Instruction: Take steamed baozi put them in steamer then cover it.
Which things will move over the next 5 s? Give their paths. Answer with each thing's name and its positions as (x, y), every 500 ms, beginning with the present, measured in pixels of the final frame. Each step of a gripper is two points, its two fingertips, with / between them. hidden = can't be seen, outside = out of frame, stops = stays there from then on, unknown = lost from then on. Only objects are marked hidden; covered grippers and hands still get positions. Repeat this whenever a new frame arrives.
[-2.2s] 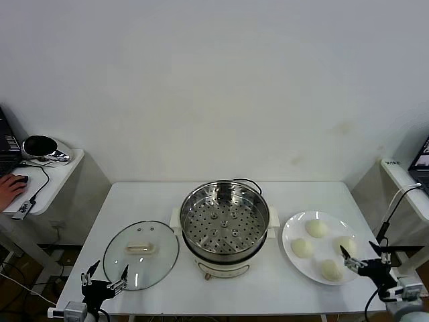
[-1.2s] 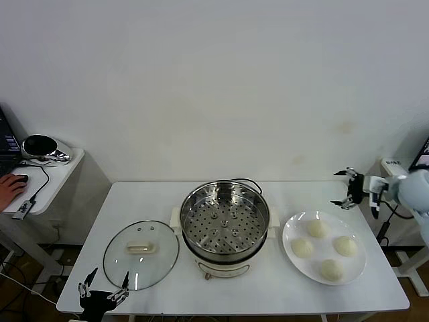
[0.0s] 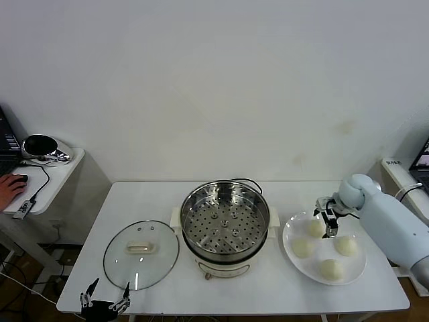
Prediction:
white baozi: (316, 228) (316, 228) (317, 225) (310, 207) (279, 181) (234, 175) (210, 185) (212, 194) (215, 200) (217, 204) (217, 204)
robot's right gripper: (315, 216)/(322, 238) (317, 217)/(323, 238) (318, 218)/(322, 232) (308, 188)/(311, 201) (260, 167)/(267, 180) (215, 173)/(227, 182) (204, 184)/(218, 189) (206, 194)/(221, 198) (209, 200)/(224, 203) (207, 196)/(231, 202) (222, 173)/(245, 187)

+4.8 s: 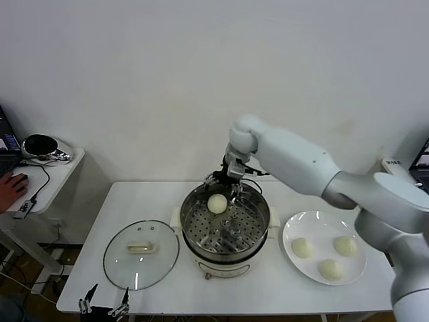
white baozi: (302, 248) (302, 248) (302, 248) (302, 248) (302, 248) (302, 248) (302, 248) (302, 247) (300, 239) (283, 212) (266, 186)
robot's left gripper: (99, 282)/(129, 285) (106, 276)/(136, 281) (107, 277)/(136, 281) (105, 281)/(135, 285) (107, 282)/(136, 287) (107, 284)/(136, 288) (105, 284)/(134, 288) (106, 284)/(135, 288) (106, 283)/(135, 286) (103, 275)/(132, 279) (98, 268)/(128, 271)
robot's right gripper: (210, 186)/(234, 196) (257, 164)/(274, 185) (300, 184)/(310, 208) (302, 212)/(310, 235) (303, 228)/(311, 251) (302, 234)/(309, 257) (300, 236)/(307, 259) (300, 237)/(305, 257) (304, 234)/(308, 248) (294, 195)/(298, 211) (250, 180)/(254, 196)

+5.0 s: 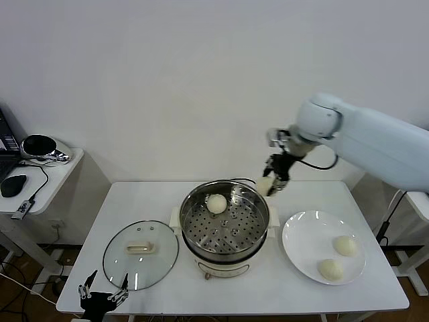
white baozi: (266, 186) (214, 201) (200, 219) (199, 227) stops
robot's left gripper: (98, 268)/(128, 271) (96, 262)/(127, 264) (96, 259)/(128, 261) (97, 260)/(128, 261) (100, 259)/(131, 260) (105, 259)/(135, 262) (109, 264)/(139, 267) (108, 267)/(138, 270) (109, 269)/(138, 272) stops
robot's right gripper: (250, 180)/(254, 196) (209, 199)/(211, 214) (200, 214)/(201, 230) (200, 214)/(202, 235) (217, 194)/(221, 217) (278, 189)/(286, 213) (314, 220)/(324, 244) (324, 242)/(335, 267) (329, 252)/(340, 277) (330, 257)/(342, 282) (331, 260)/(341, 283)

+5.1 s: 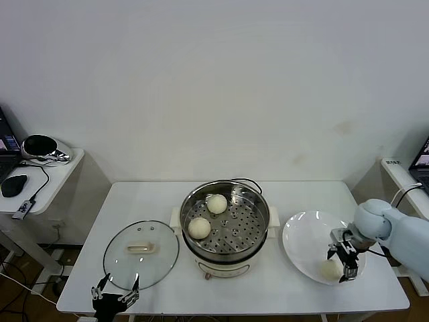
white baozi: (331, 270) (332, 268) (296, 224) (260, 179) (225, 197) (220, 220) (225, 237) (229, 242) stops
robot's left gripper: (111, 272)/(140, 274) (112, 271)/(141, 273) (109, 265)/(138, 267) (101, 264)/(132, 265) (99, 263)/(130, 264) (100, 264)/(130, 264) (100, 264)/(130, 264) (101, 264)/(131, 264) (104, 262)/(134, 263) (106, 261)/(136, 262) (111, 261)/(140, 263)
robot's right gripper: (331, 261)/(341, 282) (333, 259)/(339, 274) (308, 203)/(314, 218) (246, 173)/(257, 185) (216, 197)/(232, 202) (213, 222)/(229, 222) (218, 237)/(234, 235) (221, 241)/(237, 240) (216, 233)/(243, 234) (247, 190)/(271, 207) (315, 188)/(324, 213)

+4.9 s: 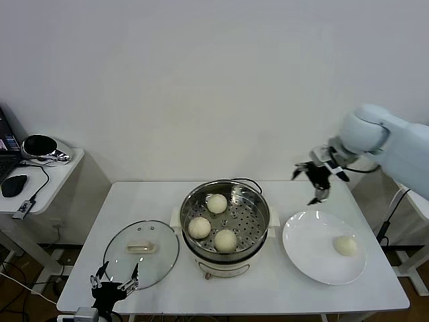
white baozi: (345, 246) (345, 246) (345, 246) (345, 246) (345, 245) (346, 243) (338, 221) (284, 188) (243, 198) (244, 204) (245, 211)
robot's left gripper: (109, 260)/(139, 262) (113, 266)/(141, 268) (111, 268)/(139, 271) (111, 271)/(139, 274) (112, 272)/(140, 274) (112, 271)/(141, 274) (111, 264)/(140, 266) (104, 256)/(134, 259) (103, 254)/(133, 256) stops
robot's right gripper: (305, 183)/(317, 208) (335, 208)/(341, 231) (344, 224)/(350, 247) (343, 233)/(350, 256) (343, 234)/(349, 256) (346, 235)/(350, 251) (331, 209)/(335, 225) (275, 182)/(279, 198) (241, 192)/(246, 208) (243, 202)/(248, 217) (244, 198)/(250, 220)

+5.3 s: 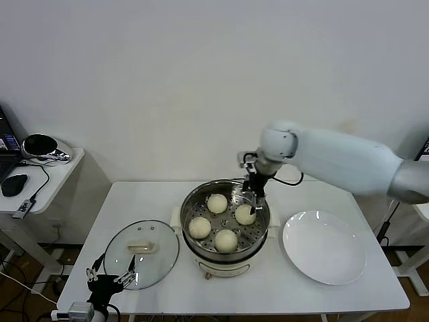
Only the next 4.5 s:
robot's left gripper: (106, 252)/(136, 254) (115, 252)/(144, 255) (118, 248)/(147, 251) (109, 245)/(138, 248) (108, 229)/(131, 240) (130, 234)/(139, 249) (132, 229)/(138, 245) (130, 225)/(137, 241) (125, 222)/(133, 238) (125, 219)/(134, 235)
robot's right gripper: (246, 189)/(251, 211) (254, 147)/(247, 171) (297, 148)/(276, 161) (329, 198)/(306, 200) (335, 220)/(311, 221) (335, 227)/(311, 227) (335, 230)/(311, 230) (334, 233)/(310, 233) (334, 235)/(310, 235) (334, 236)/(310, 236)

